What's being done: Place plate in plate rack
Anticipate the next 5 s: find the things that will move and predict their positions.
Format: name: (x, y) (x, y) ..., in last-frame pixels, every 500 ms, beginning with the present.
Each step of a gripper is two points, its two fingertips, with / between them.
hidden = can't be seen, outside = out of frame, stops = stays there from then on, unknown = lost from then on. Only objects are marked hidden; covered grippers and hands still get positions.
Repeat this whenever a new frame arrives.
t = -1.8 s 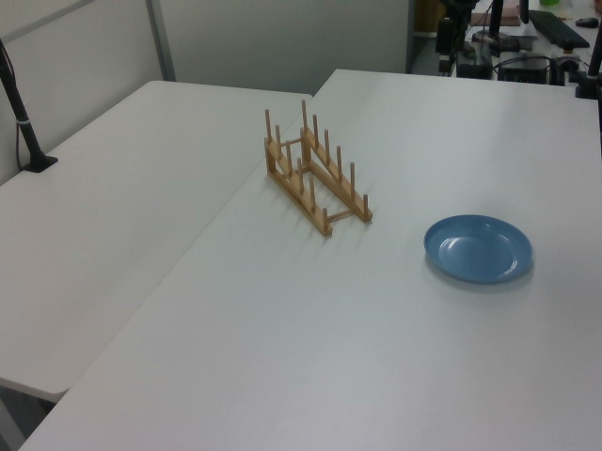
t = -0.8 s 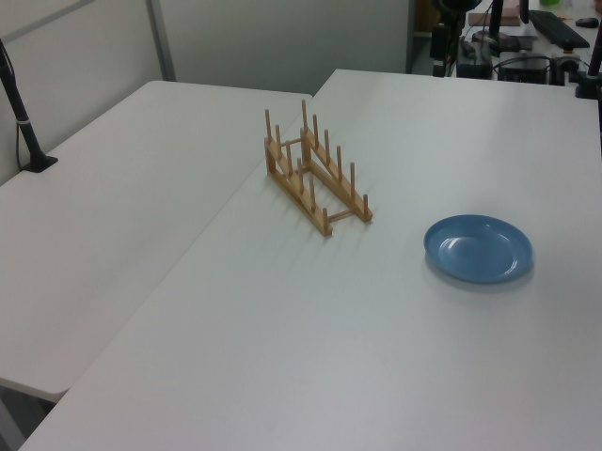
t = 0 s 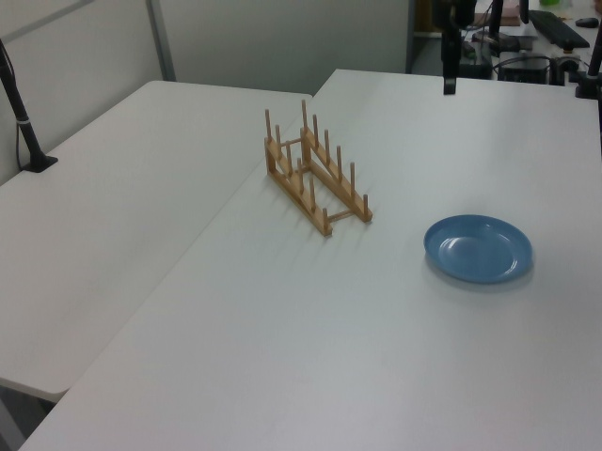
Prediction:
blue plate: (478, 249) (478, 249) (478, 249) (478, 249) (478, 249) (478, 249) (471, 246) (456, 238) (433, 216) (411, 177) (370, 130)
gripper: (450, 73)/(449, 94) (453, 118)/(462, 139) (456, 160)/(468, 181) (454, 193)/(464, 210) (456, 208)/(464, 221) (456, 215)/(460, 221) (457, 217)/(459, 221) (444, 206)/(444, 208) (426, 179)/(427, 181) (407, 136)/(407, 137) (382, 88)/(381, 90)

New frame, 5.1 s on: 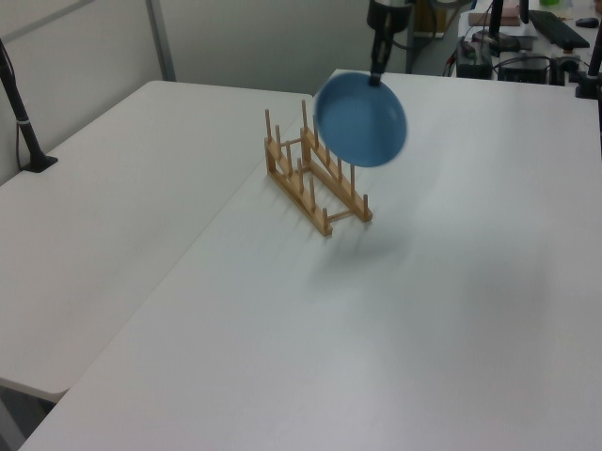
blue plate: (360, 119) (321, 91) (311, 84) (303, 84) (303, 100) (304, 110) (307, 111) (307, 112) (309, 115) (315, 129) (318, 136)
gripper: (373, 81)/(373, 83) (350, 60)/(349, 61) (347, 54)/(346, 55) (336, 51)/(335, 52) (332, 65)/(331, 67) (335, 78)/(334, 80) (336, 79)/(335, 80) (336, 77)/(335, 79) (335, 77)/(334, 79) (335, 83)/(333, 86) (333, 88)/(327, 99)

